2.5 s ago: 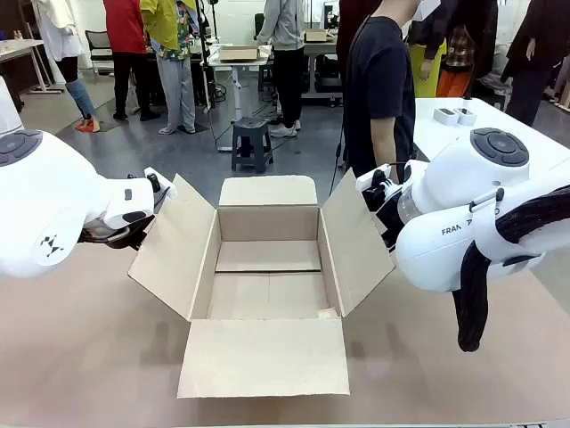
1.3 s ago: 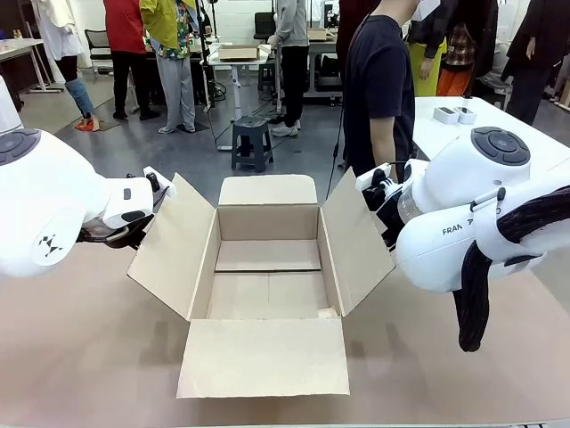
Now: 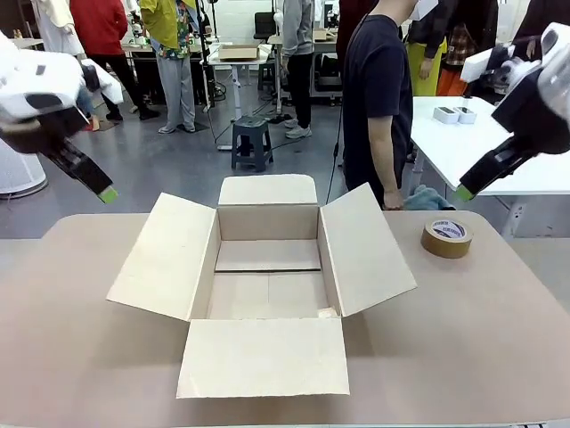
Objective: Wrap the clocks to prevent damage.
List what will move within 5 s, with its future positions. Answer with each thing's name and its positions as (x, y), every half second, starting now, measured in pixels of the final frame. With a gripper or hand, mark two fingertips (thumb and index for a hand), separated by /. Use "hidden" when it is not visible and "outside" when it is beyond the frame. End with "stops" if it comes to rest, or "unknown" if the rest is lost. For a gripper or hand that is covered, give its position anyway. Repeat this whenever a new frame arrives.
small white clock: (445, 116) (445, 116) (445, 116) hidden hidden hidden hidden (478, 138) stops
small white clock: (465, 116) (465, 116) (465, 116) (466, 116) (467, 116) (479, 114) (497, 129) (499, 138) stops
clear bubble wrap: (459, 139) (459, 139) (459, 139) (459, 139) (459, 139) (459, 139) (459, 139) (459, 139) (464, 139) (476, 139) (492, 132)
hand on the left: (401, 210)/(394, 218) (403, 180)/(393, 188) (458, 110)/(466, 114) (461, 111)/(468, 116) (464, 112)/(471, 118) (476, 110)/(485, 115) (493, 126)/(504, 132) (494, 137)/(506, 141) (513, 143)/(524, 147) (561, 156)/(568, 163) (566, 141)/(568, 150)
hand on the right: outside outside (431, 103)/(437, 98) (439, 106)/(447, 103) (448, 108)/(457, 108) (458, 108)/(467, 107) (473, 122)/(484, 121) (472, 131)/(488, 127) (470, 133)/(491, 127) outside (509, 107)/(517, 102)
robot's left gripper: (109, 197)/(77, 172) (103, 192)/(70, 166) (102, 186)/(86, 162) (35, 152)/(52, 124) outside/(11, 102) outside outside outside outside outside outside
robot's right gripper: (504, 170)/(464, 194) (510, 166)/(468, 191) (501, 159)/(471, 180) (540, 96)/(543, 110) (539, 119)/(546, 131) (547, 134)/(552, 147) (549, 138)/(553, 151) (551, 137)/(555, 151) (546, 141)/(548, 150) (555, 146)/(555, 150) (565, 156)/(565, 156)

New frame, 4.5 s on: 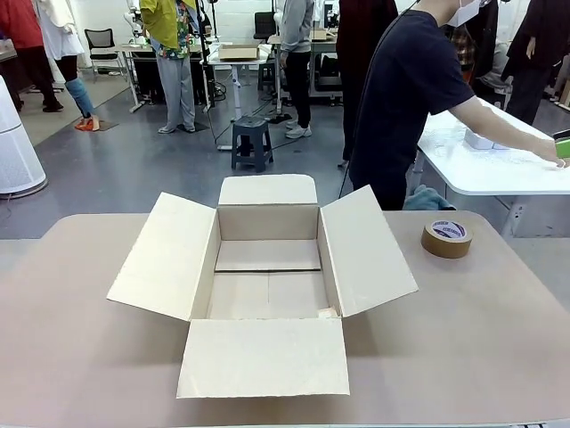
clear bubble wrap: (476, 139) (492, 132) (481, 139) (478, 141) (477, 141) (479, 143) (481, 144) (481, 143) (483, 138) stops
hand on the left: (561, 156)/(568, 163) (566, 141)/(568, 150) (522, 143)/(527, 153) (494, 152)/(487, 164) (472, 146)/(466, 159) (493, 147)/(496, 156) (515, 151)/(527, 157) (508, 151)/(515, 160) (492, 116)/(488, 127) (488, 122)/(493, 129) (482, 128)/(492, 130)
hand on the right: outside (509, 107)/(517, 102) (461, 114)/(467, 112) (435, 114)/(442, 113) (422, 115)/(430, 112) outside outside (480, 133)/(493, 130) (475, 125)/(485, 122) outside outside
robot's left gripper: outside outside outside outside (38, 114)/(38, 114) (97, 167)/(97, 167) (105, 170)/(105, 170) (112, 170)/(112, 170) (145, 201)/(145, 201) (152, 233)/(152, 233) (156, 229)/(155, 229)
robot's right gripper: (555, 146)/(555, 150) (565, 156)/(565, 156) outside outside (475, 128)/(475, 128) (408, 170)/(408, 170) (406, 174)/(406, 174) (390, 196)/(390, 196) (370, 230)/(369, 230) (365, 235)/(365, 235) (368, 236)/(368, 236)

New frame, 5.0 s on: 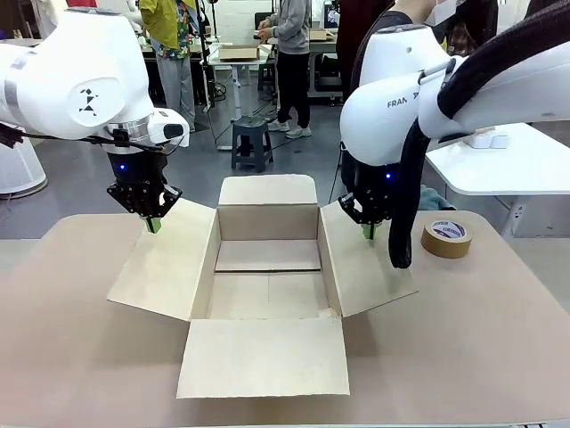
clear bubble wrap: (484, 137) hidden hidden hidden hidden hidden hidden hidden hidden hidden (331, 144)
hand on the left: (482, 128)/(492, 130) outside outside outside outside outside outside outside outside outside (315, 133)/(314, 151)
robot's left gripper: (156, 229)/(155, 229) (158, 239)/(158, 239) (162, 256)/(162, 256) (166, 263)/(166, 263) stops
robot's right gripper: (368, 236)/(368, 236) (372, 246)/(372, 246) (367, 265)/(367, 265) stops

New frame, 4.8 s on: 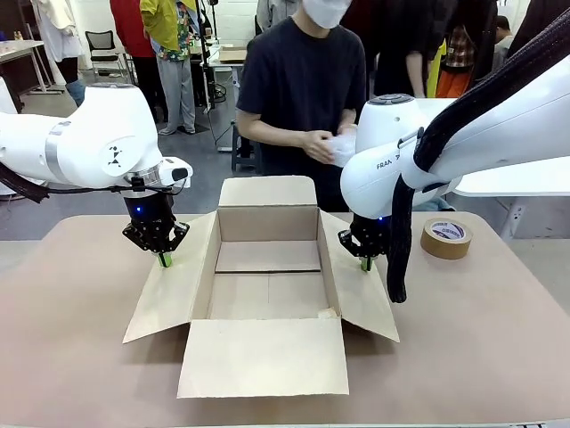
clear bubble wrap: (347, 147) (305, 140) (270, 208) (267, 276) stops
hand on the left: (332, 136)/(336, 152) (289, 130)/(282, 149) (256, 177)/(237, 203) (256, 250)/(232, 280) (227, 222)/(218, 239) (216, 211)/(213, 223) (216, 211)/(214, 223) (220, 210)/(219, 222) outside (244, 208)/(237, 218) (239, 164)/(229, 171)
hand on the right: (346, 130)/(360, 136) (319, 127)/(331, 145) (285, 171)/(308, 203) (279, 247)/(305, 276) (311, 220)/(321, 238) (322, 209)/(325, 222) outside (330, 211)/(333, 223) (315, 194)/(313, 206) (288, 202)/(287, 210) (281, 207)/(280, 214)
robot's left gripper: (166, 263)/(166, 263) (166, 263)/(166, 263) (166, 263)/(166, 263) (166, 263)/(166, 263) (166, 263)/(166, 263) (166, 263)/(166, 263) (161, 232)/(161, 232) (92, 190)/(92, 189) (84, 192)/(83, 192) (34, 181)/(34, 181) (56, 175)/(56, 174)
robot's right gripper: (366, 266)/(366, 266) (366, 266)/(366, 266) (366, 266)/(366, 266) (366, 266)/(366, 266) (366, 266)/(366, 266) (366, 266)/(366, 266) (376, 229)/(375, 229) (420, 194)/(420, 195) (433, 196)/(432, 196) (469, 205)/(469, 205) (491, 200)/(491, 201)

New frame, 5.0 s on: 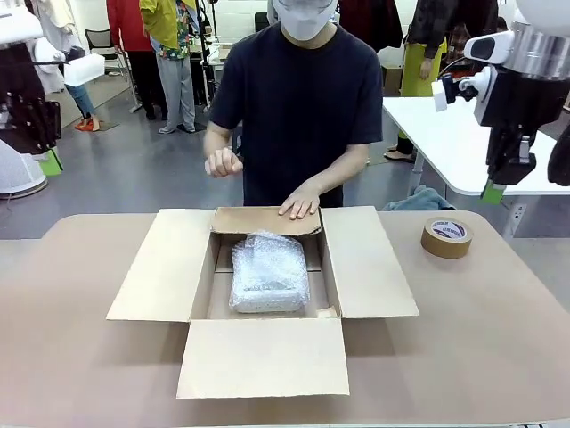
hand on the left: (239, 164)/(229, 171) (196, 318)/(175, 350) (217, 234)/(231, 272) (244, 242)/(230, 274) (255, 246)/(230, 275) (254, 246)/(230, 276) (254, 247)/(231, 276) (253, 251)/(231, 278) stops
hand on the right: (281, 207)/(280, 214) (281, 209)/(279, 216) (281, 209)/(278, 217) (291, 196)/(287, 203) outside outside outside outside outside outside outside
robot's right gripper: (491, 200)/(491, 201) (502, 204)/(502, 204) (504, 203)/(504, 204) (504, 203)/(504, 204) (504, 203)/(504, 204) (504, 203)/(504, 204) (503, 204)/(503, 204) (479, 214)/(479, 215) (458, 220)/(458, 220) (455, 224)/(455, 224) (420, 249)/(420, 249)

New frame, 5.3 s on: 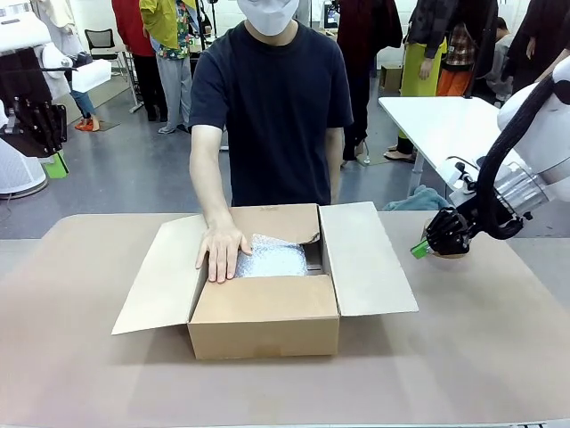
hand on the left: (252, 255)/(232, 278) (252, 255)/(232, 278) (251, 256)/(232, 278) (251, 256)/(232, 278) (251, 256)/(232, 278) (251, 255)/(232, 278) (251, 255)/(232, 278) (251, 255)/(232, 278) (251, 255)/(232, 278) (251, 249)/(233, 271) (248, 214)/(237, 236)
robot's right gripper: (413, 256)/(413, 256) (401, 254)/(401, 254) (404, 262)/(404, 262) (393, 264)/(393, 264) (377, 256)/(377, 256) (355, 240)/(356, 240) (336, 237)/(336, 238) (318, 244)/(318, 244) (313, 235)/(313, 235) (312, 244)/(312, 245) (312, 243)/(312, 243)

